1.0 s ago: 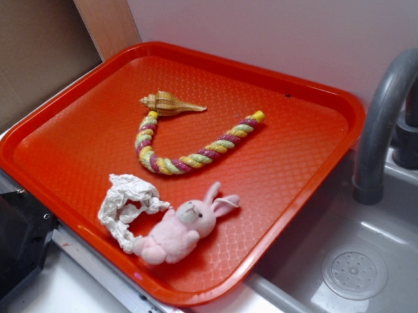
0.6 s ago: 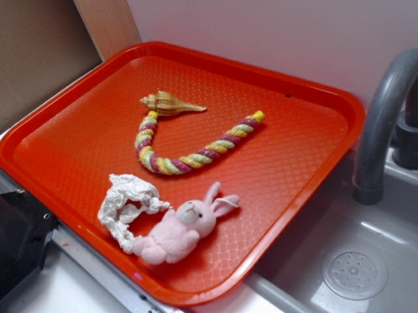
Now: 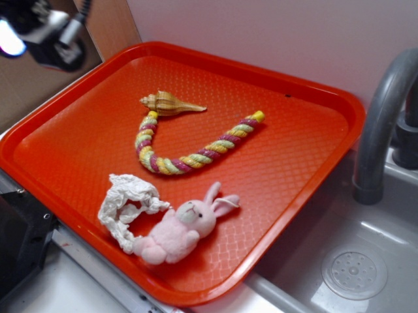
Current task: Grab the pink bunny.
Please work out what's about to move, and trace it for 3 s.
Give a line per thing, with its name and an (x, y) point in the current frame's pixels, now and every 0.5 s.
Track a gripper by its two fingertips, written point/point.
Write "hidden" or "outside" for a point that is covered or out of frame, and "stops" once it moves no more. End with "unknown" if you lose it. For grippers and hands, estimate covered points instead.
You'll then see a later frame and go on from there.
pink plush bunny: (183, 228) (182, 229) (176, 231) (171, 232) (160, 225) (116, 140) (16, 8)
robot's right gripper: (27, 47)/(71, 57) (130, 127)/(169, 149) (164, 192)/(199, 230) (166, 217)/(198, 258) (173, 229)/(195, 261) (129, 146)/(153, 166) (33, 13)/(59, 17)

